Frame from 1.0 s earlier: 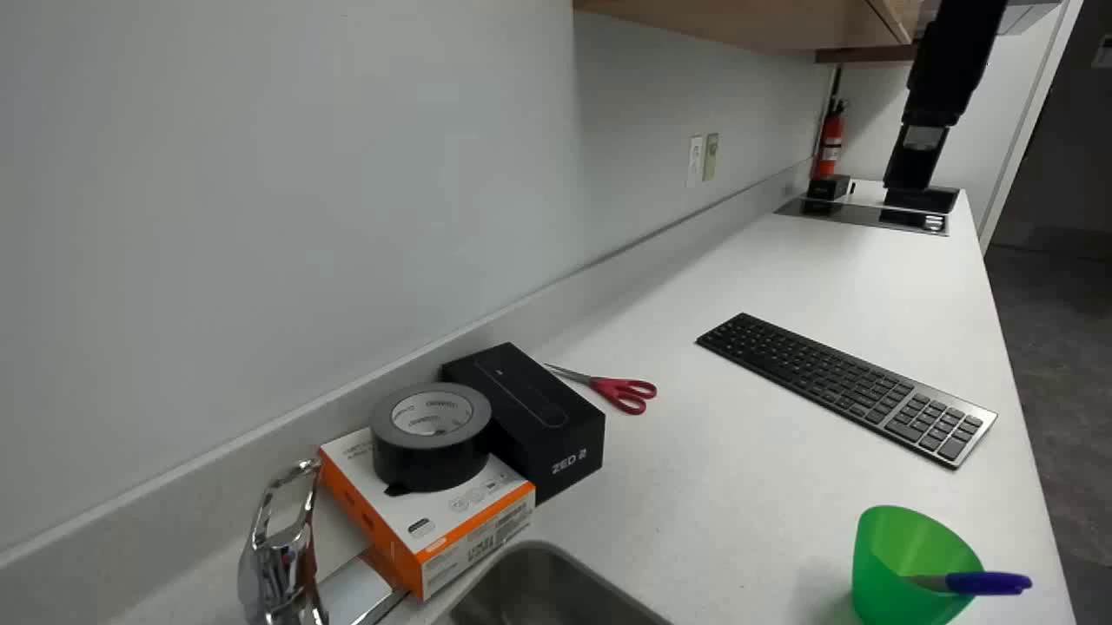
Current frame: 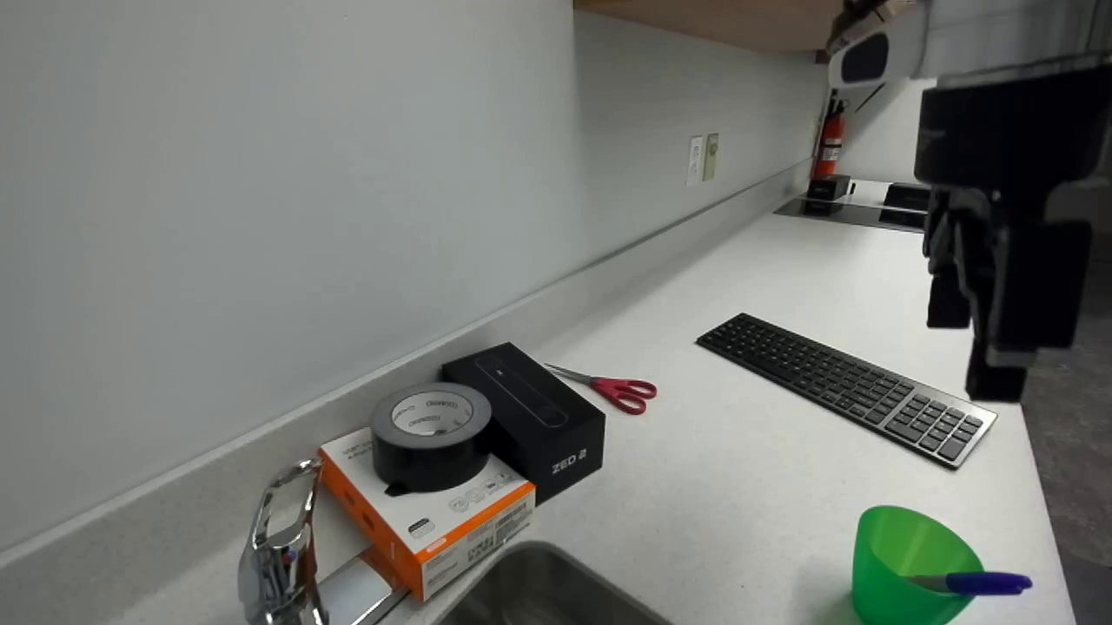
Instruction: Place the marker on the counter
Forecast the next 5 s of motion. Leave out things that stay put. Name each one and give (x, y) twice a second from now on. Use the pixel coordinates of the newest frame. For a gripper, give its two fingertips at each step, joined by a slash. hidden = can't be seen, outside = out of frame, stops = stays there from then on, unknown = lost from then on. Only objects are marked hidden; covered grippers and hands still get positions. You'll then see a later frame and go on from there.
gray marker with blue cap: (945, 583) (945, 583) (945, 583) (945, 583) (945, 583) (945, 582) (945, 581) (928, 561) (914, 489) (892, 413) (807, 431)
green plastic cup: (910, 573) (910, 573) (910, 573) (910, 573) (907, 576) (895, 587) (882, 598) (867, 593) (855, 580) stops
black robot gripper: (949, 325)/(994, 398) (950, 375)/(1010, 470) (952, 423)/(1026, 540) (966, 456)/(1050, 589) (980, 489)/(1063, 623) (991, 521)/(1049, 614) (1003, 552)/(1035, 606) (1005, 553)/(1016, 582) (993, 486)/(1004, 513) (963, 416)/(973, 440) (867, 439)/(868, 459)

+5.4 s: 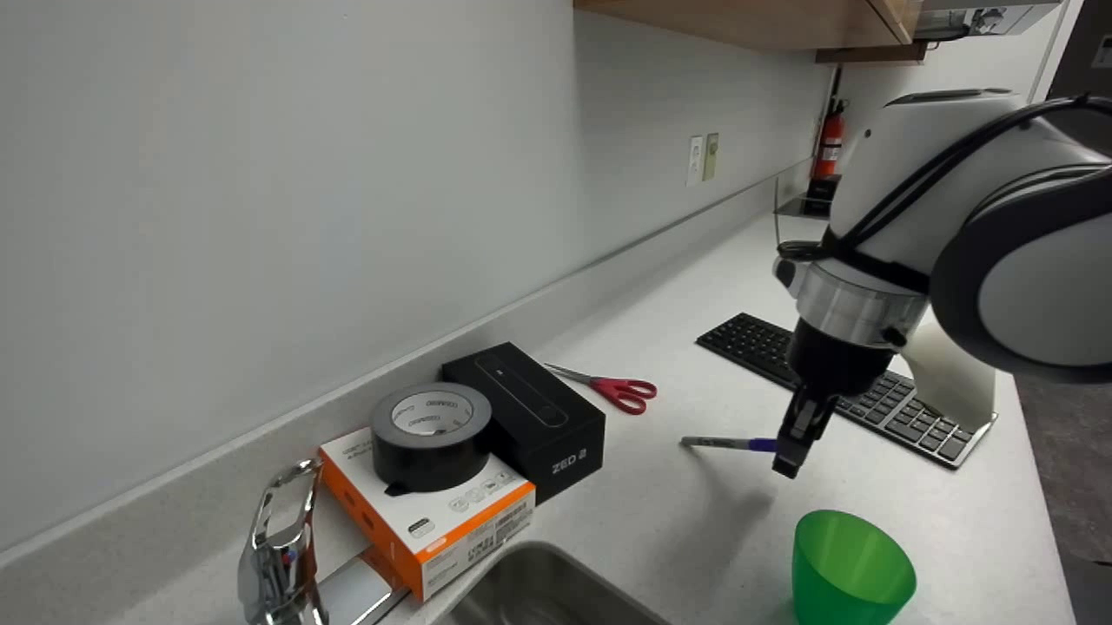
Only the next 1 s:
black robot gripper: (791, 457)/(784, 474) (759, 459)/(752, 475) (763, 439)/(745, 469)

